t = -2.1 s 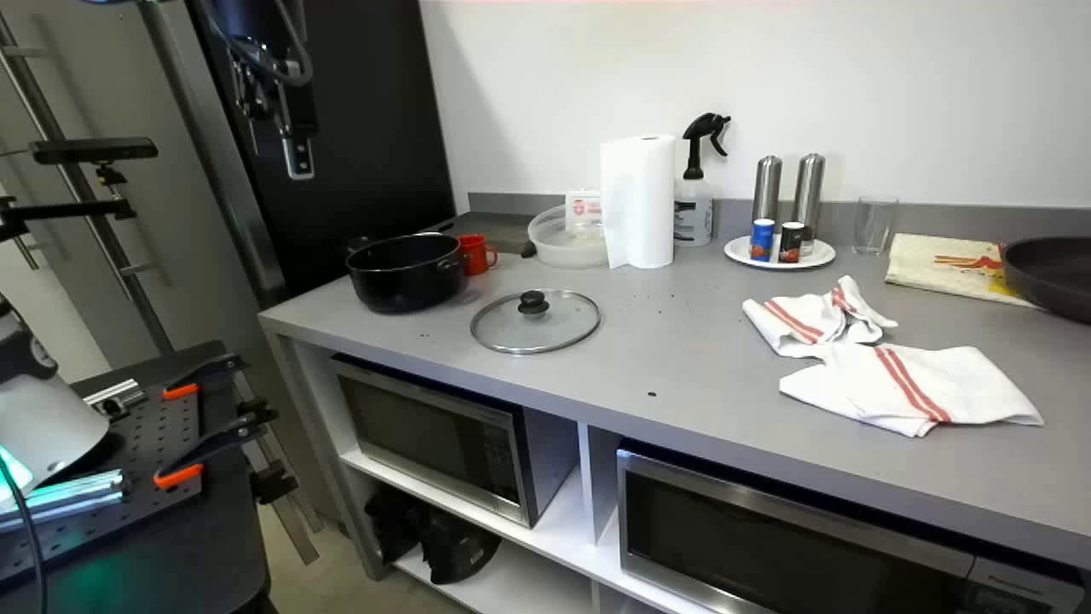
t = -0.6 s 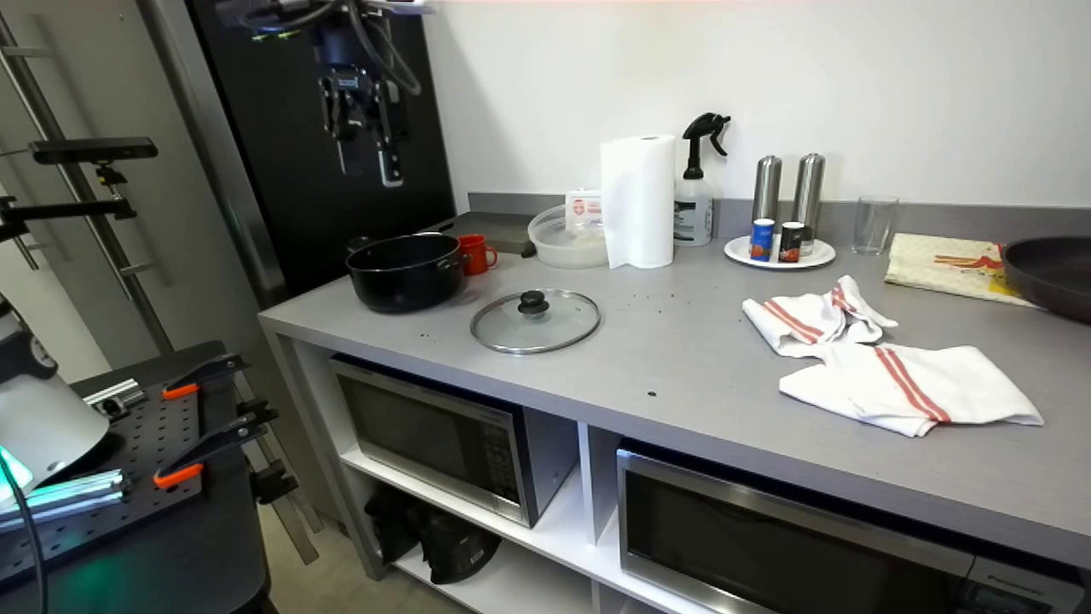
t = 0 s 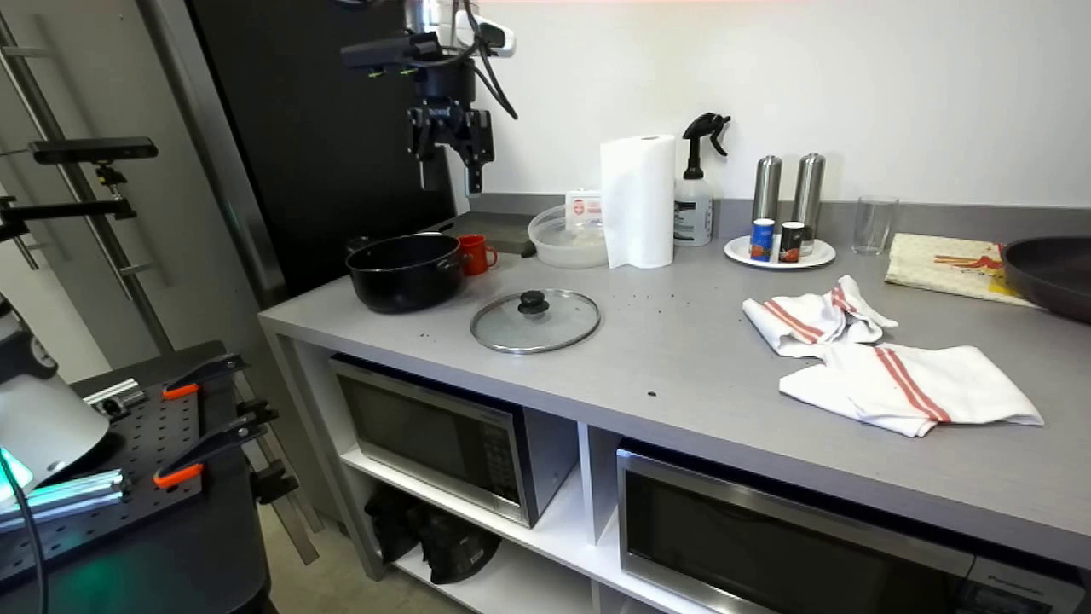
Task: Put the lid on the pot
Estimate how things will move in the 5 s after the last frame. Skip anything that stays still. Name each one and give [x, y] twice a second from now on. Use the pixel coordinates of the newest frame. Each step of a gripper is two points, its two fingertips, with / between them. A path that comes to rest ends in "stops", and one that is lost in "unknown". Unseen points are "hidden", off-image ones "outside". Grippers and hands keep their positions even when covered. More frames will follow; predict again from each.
glass lid with black knob: [535, 319] [535, 319] [535, 319] [535, 319] [535, 319] [535, 319] [535, 319] [540, 319] [545, 287] [550, 253] [533, 225]
gripper: [473, 200]/[433, 193] [526, 213]/[487, 207] [552, 249]/[515, 240] [559, 277]/[523, 267] [554, 295]/[519, 283] [554, 306]/[520, 293] [551, 310]/[524, 300] [550, 305]/[532, 298] [556, 296]/[538, 289] [566, 241]/[547, 238] [543, 206]/[523, 208]

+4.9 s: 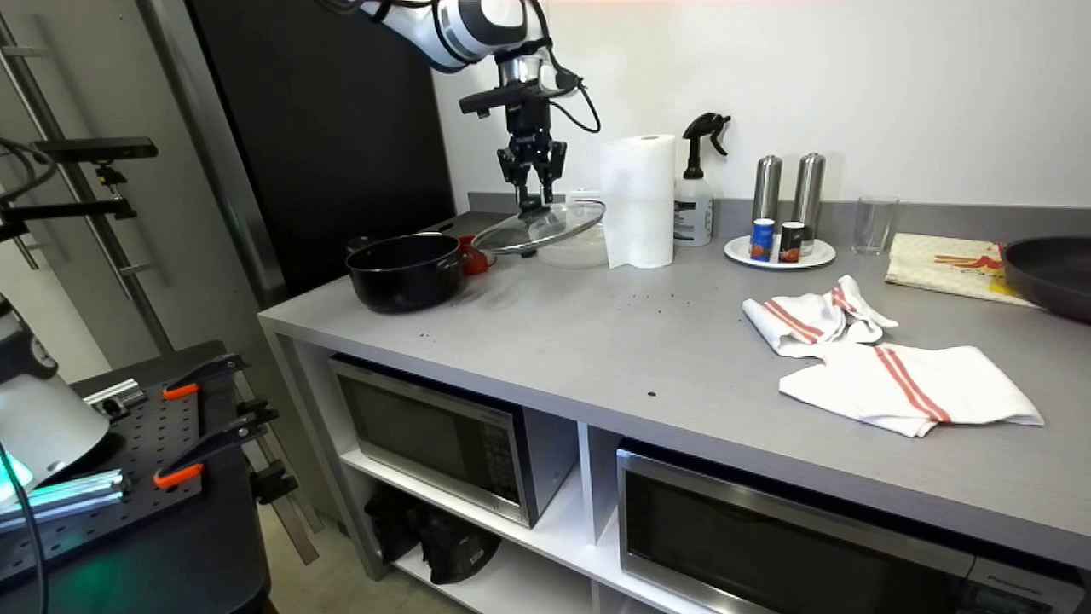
glass lid with black knob: [539, 225] [499, 224] [471, 227] [449, 237] [427, 248] [416, 249] [409, 247] [411, 239] [413, 239] [407, 243] [404, 248]
gripper: [548, 208]/[528, 209] [510, 204]/[490, 205] [481, 208]/[461, 209] [456, 211]/[437, 212] [438, 225]/[418, 227] [424, 230]/[404, 233] [421, 226]/[400, 229] [423, 218]/[402, 221] [425, 218]/[404, 221] [418, 222]/[398, 224] [417, 226]/[396, 227]

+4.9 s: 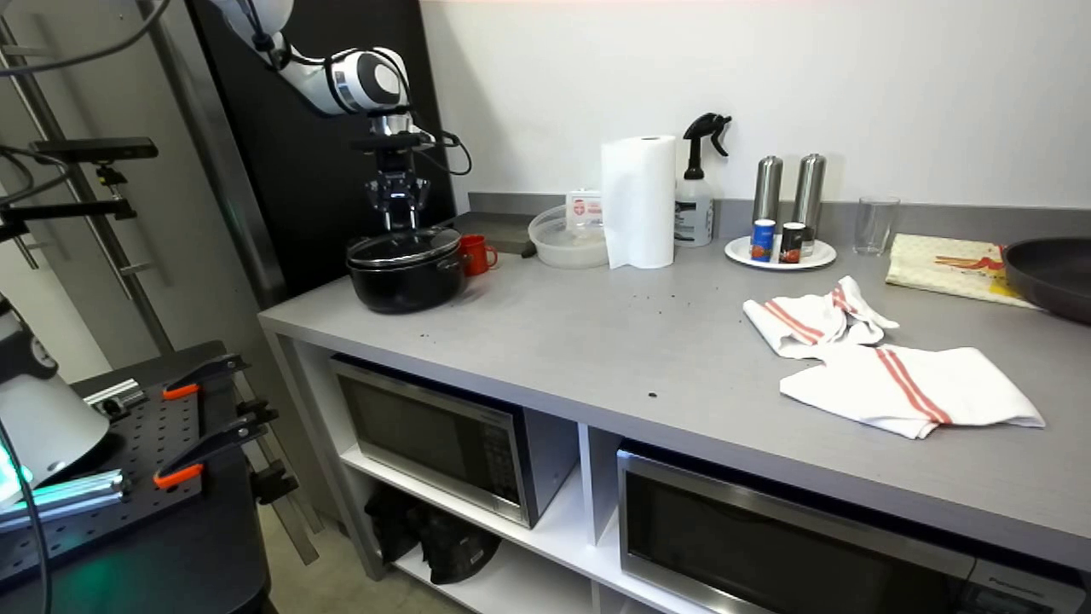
gripper: [416, 226]/[395, 227] [420, 227]/[399, 228] [421, 228]/[400, 228] [420, 228]/[400, 228] [420, 228]/[399, 229] [417, 229]/[397, 229] [414, 229]/[393, 230] [405, 233]/[384, 234] [405, 246]/[372, 246] [407, 249]/[367, 249] [401, 238]/[360, 239]

